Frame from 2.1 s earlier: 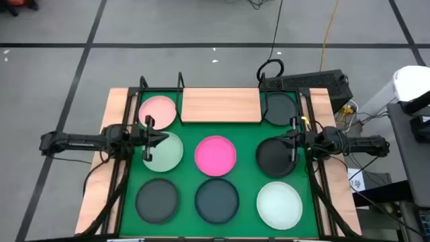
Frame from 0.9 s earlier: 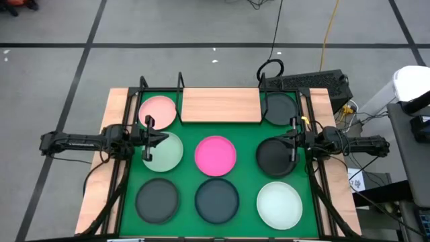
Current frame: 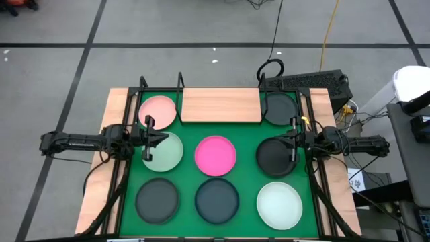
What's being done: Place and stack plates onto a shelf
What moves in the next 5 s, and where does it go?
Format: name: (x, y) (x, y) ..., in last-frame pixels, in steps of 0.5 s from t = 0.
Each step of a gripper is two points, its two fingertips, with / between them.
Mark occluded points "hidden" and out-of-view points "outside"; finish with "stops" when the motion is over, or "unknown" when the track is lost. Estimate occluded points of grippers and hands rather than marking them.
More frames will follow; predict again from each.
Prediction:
robot's right gripper: (274, 139)/(274, 139) (274, 139)/(274, 139) (274, 139)/(274, 139) (274, 139)/(274, 139) (274, 139)/(274, 139) (274, 139)/(274, 139) (274, 139)/(274, 139) (274, 138)/(274, 138) (275, 131)/(275, 131) (268, 128)/(268, 128) (271, 122)/(272, 119)

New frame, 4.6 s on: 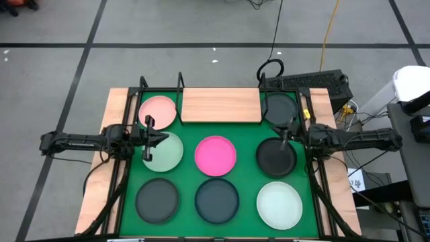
dark gray plate: (279, 109) (279, 109) (279, 109) (279, 109) (280, 109) (281, 107) (285, 95) (268, 87) (236, 85) (235, 98) (239, 100)
robot's right gripper: (269, 125)/(269, 125) (271, 124)/(273, 121) (269, 129)/(272, 123) (271, 125)/(276, 120) (273, 124)/(277, 119) (273, 122)/(274, 122) (274, 110)/(274, 110) (267, 88)/(267, 88) (236, 106)/(236, 106) (235, 116)/(235, 116) (239, 117)/(239, 117)

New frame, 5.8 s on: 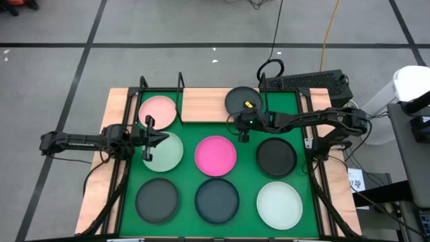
light green plate: (163, 152) (163, 152) (163, 152) (163, 152) (163, 152) (163, 152) (163, 152) (163, 152) (163, 151) (164, 149) (173, 141)
robot's left gripper: (169, 136)/(169, 137) (169, 136)/(169, 137) (169, 136)/(169, 137) (170, 129)/(170, 130) (178, 143)/(178, 143) (175, 158)/(175, 158) (175, 161)/(175, 161) (174, 164)/(176, 170) (173, 163)/(175, 169) (172, 165)/(173, 166) (177, 161)/(177, 162)
robot's right gripper: (232, 122)/(232, 117) (235, 133)/(235, 127) (249, 148)/(249, 143) stops

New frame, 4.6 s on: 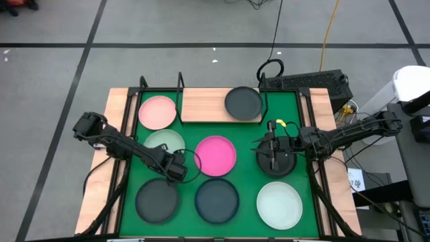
light green plate: (164, 149) (174, 140) (205, 115) (235, 93) (241, 97) (243, 103) stops
robot's left gripper: (173, 165)/(173, 165) (179, 159)/(179, 159) (212, 124)/(212, 124) (229, 112)/(229, 112) (233, 113)/(233, 114) (236, 109)/(235, 114) (230, 99)/(231, 106) (207, 110)/(208, 118) (183, 124)/(185, 131) (180, 126)/(182, 133) (180, 125)/(182, 132)
robot's right gripper: (251, 148)/(251, 143) (251, 144)/(251, 139) (257, 137)/(258, 132) (266, 138)/(266, 133) (265, 139)/(266, 133) (265, 139)/(265, 133) (265, 139)/(265, 133) (264, 140)/(264, 135) (257, 144)/(257, 138) (248, 150)/(248, 145) (248, 156)/(248, 152)

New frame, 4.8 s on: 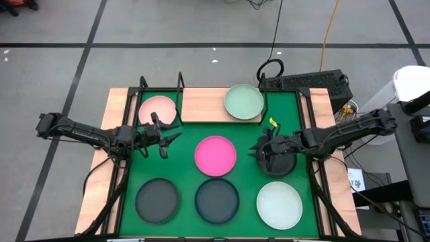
black plate: (276, 157) (276, 157) (276, 157) (275, 155) (261, 151) (247, 138) (243, 98) stops
robot's left gripper: (180, 126)/(182, 133) (180, 125)/(182, 132) (180, 125)/(182, 132) (180, 125)/(182, 132) (180, 125)/(182, 132) (180, 125)/(182, 132) (180, 125)/(181, 131) (180, 125)/(181, 131) (181, 127)/(183, 134) (199, 139)/(200, 147) (203, 154)/(203, 161)
robot's right gripper: (248, 154)/(249, 150) (252, 160)/(253, 156) (257, 169)/(258, 165) (262, 170)/(264, 164) (262, 169)/(263, 169) (245, 155)/(245, 155) (240, 119)/(240, 119) (237, 117)/(237, 116) (237, 120)/(238, 116) (237, 129)/(238, 125) (247, 139)/(248, 134)

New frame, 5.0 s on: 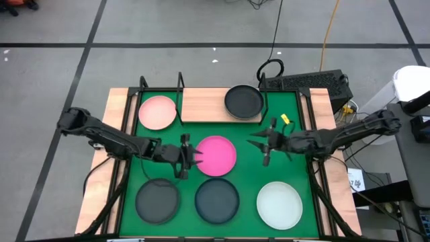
hot pink plate: (215, 156) (215, 156) (215, 156) (213, 148) (222, 122) (231, 98) (240, 97) (242, 100) stops
robot's left gripper: (203, 154)/(203, 161) (200, 166)/(198, 172) (200, 164)/(198, 169) (201, 163)/(201, 163) (212, 141)/(212, 141) (223, 117)/(223, 117) (230, 114)/(230, 115) (232, 112)/(232, 114) (234, 106)/(233, 114) (227, 100)/(227, 111) (188, 106)/(190, 117)
robot's right gripper: (247, 139)/(248, 134) (256, 136)/(257, 132) (256, 136)/(257, 131) (256, 136)/(257, 131) (256, 135)/(257, 131) (259, 135)/(260, 130) (265, 133)/(266, 128) stops

